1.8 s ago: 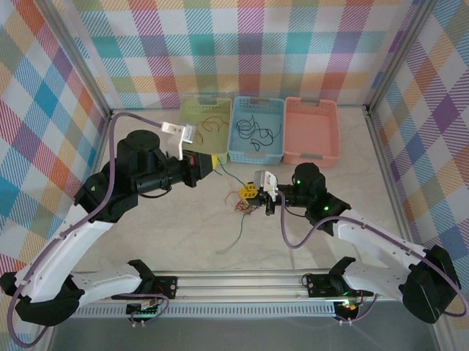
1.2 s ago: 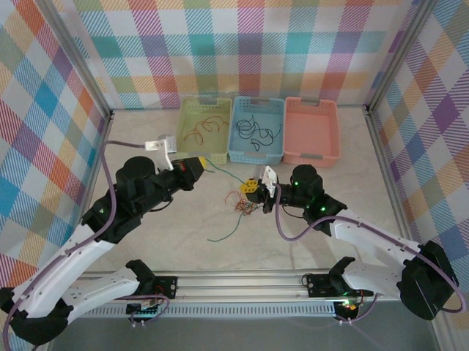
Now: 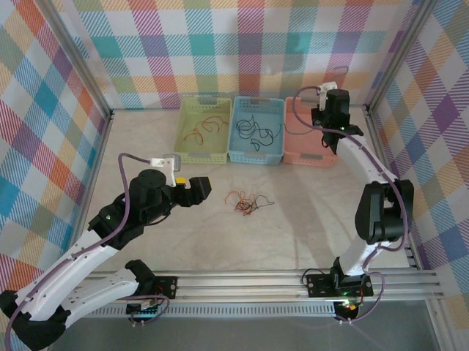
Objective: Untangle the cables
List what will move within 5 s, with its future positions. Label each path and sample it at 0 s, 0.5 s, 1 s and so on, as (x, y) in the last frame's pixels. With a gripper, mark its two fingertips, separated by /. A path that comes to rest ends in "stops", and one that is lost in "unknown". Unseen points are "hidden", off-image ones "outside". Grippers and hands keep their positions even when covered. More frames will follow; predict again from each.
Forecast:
green cable: (318, 110) (316, 131) (316, 134) (320, 134) (325, 135) stops
orange cable: (242, 203) (242, 203) (242, 203) (242, 203) (242, 203) (242, 203) (242, 203) (243, 203) (244, 203) (250, 199) (252, 190)
black cable: (253, 204) (253, 204) (253, 204) (253, 204) (253, 204) (253, 204) (253, 204) (253, 204) (253, 204) (255, 199) (256, 192)
robot's left gripper: (185, 179)/(208, 179) (188, 181)/(211, 182) (189, 181)/(211, 182) (189, 182)/(212, 182) (191, 182)/(213, 183) (203, 185)/(224, 186) (224, 199)/(241, 198) (231, 205)/(246, 202) (233, 204)/(248, 202) (234, 204)/(249, 202) (238, 200)/(251, 199)
robot's right gripper: (323, 106)/(324, 106) (310, 129)/(311, 129) (308, 135)/(309, 135) (308, 143)/(315, 141) (310, 132)/(324, 130) (282, 137)/(293, 135) (262, 189)/(268, 186) (260, 197)/(266, 193) (260, 204)/(266, 200) (265, 196)/(265, 196) (263, 184)/(263, 184)

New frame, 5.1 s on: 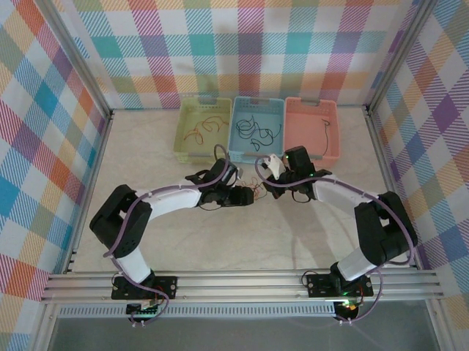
orange cable: (252, 189) (254, 184) (254, 183) (255, 183) (255, 182) (256, 182) (256, 182) (252, 182) (219, 182) (183, 186) (182, 192)
black cable: (256, 190) (258, 186) (257, 184) (258, 184) (258, 184) (259, 184) (259, 184) (256, 183) (253, 178) (263, 175) (263, 177)
robot's left gripper: (238, 200)/(251, 199) (244, 200)/(255, 199) (246, 201)/(248, 201) (232, 191)/(232, 191) (229, 192)/(230, 192) (244, 188)/(253, 184) (249, 189)/(254, 186) (250, 186)/(250, 186) (202, 180)/(202, 180) (159, 184)/(159, 184) (174, 189)/(174, 189)
robot's right gripper: (263, 183)/(263, 183) (265, 180)/(266, 180) (265, 179)/(266, 178) (266, 178)/(266, 177) (266, 177)/(266, 177) (266, 178)/(266, 178) (266, 178)/(266, 178) (266, 178)/(266, 178) (277, 173)/(277, 173) (284, 170)/(284, 170) (276, 171)/(276, 170)

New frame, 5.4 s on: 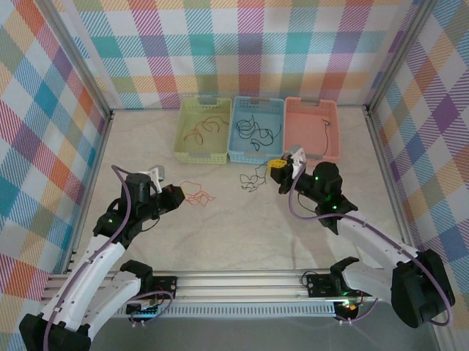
orange cable: (196, 195) (197, 196) (196, 197) (199, 160) (206, 132) (211, 125) (215, 135) stops
black cable: (254, 179) (256, 135) (255, 134) (249, 136) stops
robot's left gripper: (183, 191)/(183, 191) (185, 191)/(185, 191) (184, 193)/(184, 193) (185, 159)/(185, 159) (197, 121)/(197, 121) (201, 113)/(201, 113) (188, 137)/(209, 127) (148, 161)/(172, 150) (143, 181)/(170, 179) (150, 176)/(175, 176) (151, 174)/(175, 173)
robot's right gripper: (269, 163)/(269, 163) (265, 117)/(265, 116) (251, 107)/(264, 105) (266, 138)/(279, 134) (272, 159)/(285, 155) (272, 159)/(285, 156) (272, 159)/(287, 156) (278, 155)/(300, 150) (299, 172)/(326, 168) (320, 176)/(346, 179) (312, 165)/(336, 166)

